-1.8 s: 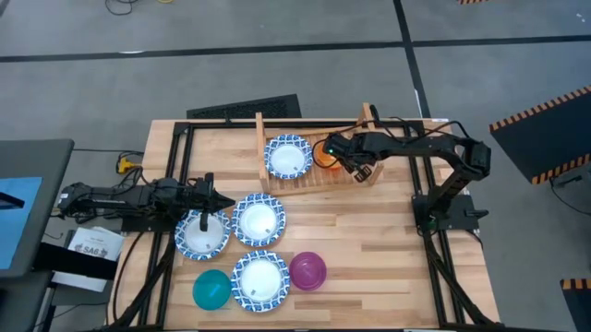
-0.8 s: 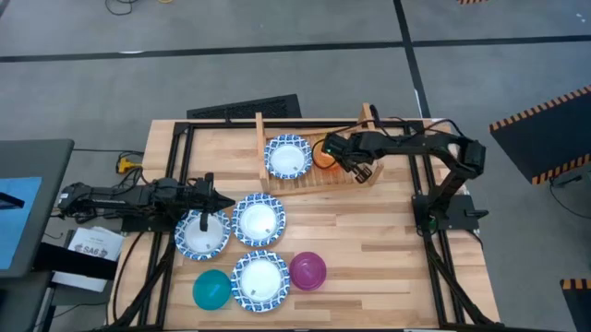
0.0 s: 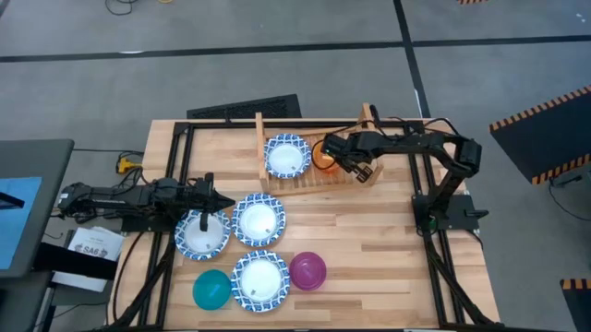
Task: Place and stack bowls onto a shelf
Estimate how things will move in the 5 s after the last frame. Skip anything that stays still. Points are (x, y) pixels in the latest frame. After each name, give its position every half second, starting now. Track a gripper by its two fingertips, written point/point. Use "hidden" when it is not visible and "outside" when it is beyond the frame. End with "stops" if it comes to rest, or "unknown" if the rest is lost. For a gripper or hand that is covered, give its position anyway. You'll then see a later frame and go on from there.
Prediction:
purple bowl: (307, 271) (307, 271) (307, 271) (307, 271) (307, 271) (307, 271) (307, 271) (307, 271) (307, 271) (307, 249) (323, 170)
robot's right gripper: (343, 164)/(344, 165) (341, 162)/(346, 166) (342, 152)/(348, 156) (332, 162)/(332, 162) (336, 231)/(336, 231) (345, 264)/(345, 263) (322, 262)/(324, 261) (320, 264)/(327, 259) (321, 270)/(328, 263) (321, 249)/(321, 248) (343, 170)/(343, 170)

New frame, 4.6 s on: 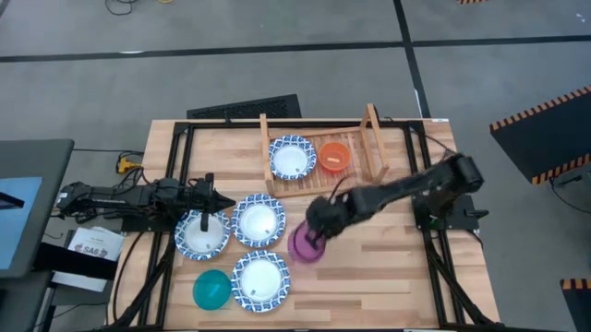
purple bowl: (307, 243) (325, 167) (333, 155) stops
robot's right gripper: (321, 233)/(321, 233) (347, 169)/(347, 169) (350, 163)/(350, 163) (351, 164)/(352, 164) (350, 161)/(351, 161) (348, 157)/(353, 161) (341, 164)/(343, 165) (351, 173)/(351, 173) (356, 153)/(356, 153) (355, 156)/(355, 156) (338, 160)/(338, 160)

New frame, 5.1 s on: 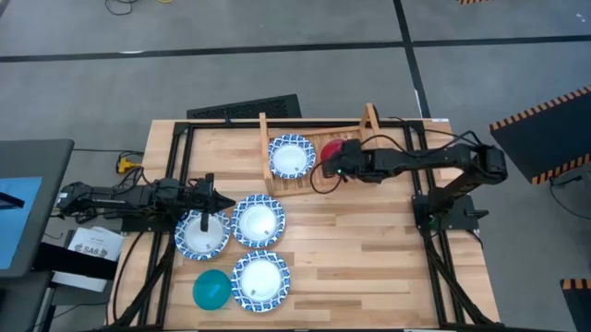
robot's left gripper: (236, 203)/(236, 203) (236, 203)/(236, 203) (236, 203)/(236, 203) (236, 203)/(236, 203) (236, 203)/(236, 203) (236, 203)/(236, 203) (236, 203)/(236, 203) (236, 203)/(236, 203) (230, 192)/(230, 192) (234, 188)/(232, 196) (240, 254)/(239, 264)
robot's right gripper: (340, 160)/(340, 160) (337, 164)/(337, 164) (338, 149)/(338, 149) (345, 140)/(345, 140) (348, 141)/(348, 141) (338, 139)/(338, 139) (308, 157)/(308, 157) (300, 226)/(301, 225) (294, 226)/(295, 224) (313, 208)/(313, 205) (332, 203)/(333, 200)

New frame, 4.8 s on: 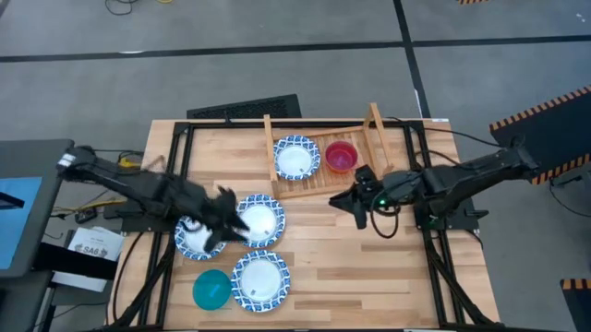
blue-patterned white bowl: (259, 219) (259, 219) (259, 219) (260, 219) (260, 217) (259, 214) (266, 221) (291, 178) (305, 145) stops
robot's left gripper: (249, 233)/(247, 242) (244, 247)/(242, 259) (241, 238)/(239, 248) (242, 233)/(240, 244) (243, 230)/(240, 240) (246, 230)/(245, 235) (245, 243)/(245, 245) (267, 187)/(267, 187) (304, 150)/(304, 150) (299, 162)/(299, 162) (295, 160)/(295, 161)
robot's right gripper: (330, 203)/(331, 200) (327, 206)/(329, 202) (324, 207)/(326, 204) (324, 207)/(326, 204) (324, 206)/(326, 203) (324, 204)/(326, 201) (324, 204)/(326, 201) (334, 190)/(334, 186) (343, 173)/(344, 170) (338, 177)/(339, 173) (338, 178)/(339, 174)

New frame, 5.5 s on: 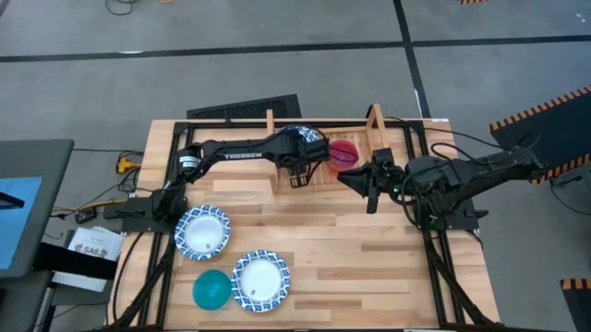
robot's left gripper: (296, 153)/(298, 162) (308, 157)/(309, 158) (313, 152)/(313, 152) (308, 156)/(308, 156) (306, 157)/(306, 157) (302, 152)/(302, 152) (297, 159)/(297, 159) (305, 157)/(305, 157) (311, 170)/(311, 170) (255, 199)/(255, 199) (241, 193)/(241, 193)
robot's right gripper: (338, 178)/(339, 174) (338, 178)/(339, 175) (341, 175)/(342, 171) (345, 173)/(345, 169) (344, 174)/(345, 170) (344, 175)/(345, 171) (344, 175)/(345, 171) (344, 174)/(345, 170) (344, 173)/(345, 169) (336, 177)/(336, 174) (325, 179)/(325, 176)

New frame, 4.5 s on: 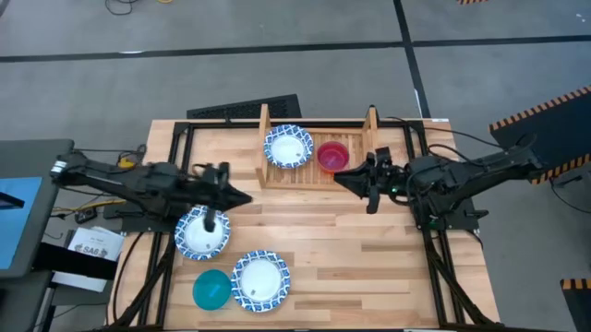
blue-patterned white bowl: (202, 232) (202, 232) (202, 232) (202, 232) (202, 232) (202, 232) (202, 232) (207, 235) (235, 243) (264, 251) (269, 253)
robot's left gripper: (251, 198)/(251, 198) (241, 193)/(241, 193) (241, 196)/(241, 198) (221, 219)/(224, 232) (212, 236)/(220, 247) (218, 240)/(226, 250) (219, 242)/(227, 251) (222, 249)/(224, 251) (224, 249)/(224, 252) (264, 213)/(264, 213) (261, 225)/(261, 225)
robot's right gripper: (335, 178)/(335, 174) (324, 180)/(325, 176) (313, 195)/(313, 192) (316, 195)/(316, 191) (316, 196)/(316, 192) (316, 196)/(316, 193) (316, 197)/(316, 194) (316, 197)/(316, 194) (319, 192)/(319, 189) (344, 176)/(342, 173) (342, 181)/(340, 177)

